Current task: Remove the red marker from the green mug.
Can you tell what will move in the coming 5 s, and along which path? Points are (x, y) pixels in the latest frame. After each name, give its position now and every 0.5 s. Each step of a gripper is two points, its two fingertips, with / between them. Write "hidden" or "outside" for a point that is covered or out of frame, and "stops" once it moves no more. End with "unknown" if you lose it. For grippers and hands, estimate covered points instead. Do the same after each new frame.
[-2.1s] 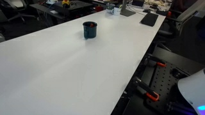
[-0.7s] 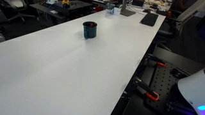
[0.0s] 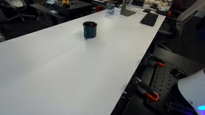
gripper: outside outside outside outside outside outside (97, 0)/(89, 3) (97, 1)/(90, 3) (96, 8)/(90, 9) (95, 11)/(89, 12) (95, 13)/(89, 15)

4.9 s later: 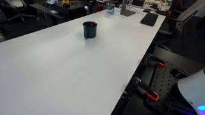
red marker: (90, 30) (90, 30) (90, 30) (90, 30) (90, 30) (90, 30) (89, 30) (87, 29) (87, 28) (87, 24) (88, 15)
dark green mug: (90, 30) (90, 30) (90, 30) (90, 30) (90, 30) (90, 30) (89, 30) (87, 30) stops
gripper: (95, 13)/(89, 14) (93, 18)/(88, 20) (92, 19)/(87, 21) (92, 22)/(87, 24) (92, 22)/(87, 24) (93, 24)/(88, 26) (92, 26)/(90, 26) (92, 25)/(91, 26) (92, 25)/(92, 25) (92, 21)/(91, 21) (92, 8)/(91, 8)

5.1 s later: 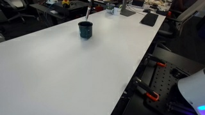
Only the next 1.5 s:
red marker: (88, 13) (92, 21) (95, 28) (98, 34)
gripper: (92, 6)/(92, 6) (98, 3)/(97, 3) (106, 11)/(105, 11) (107, 22)/(106, 22)

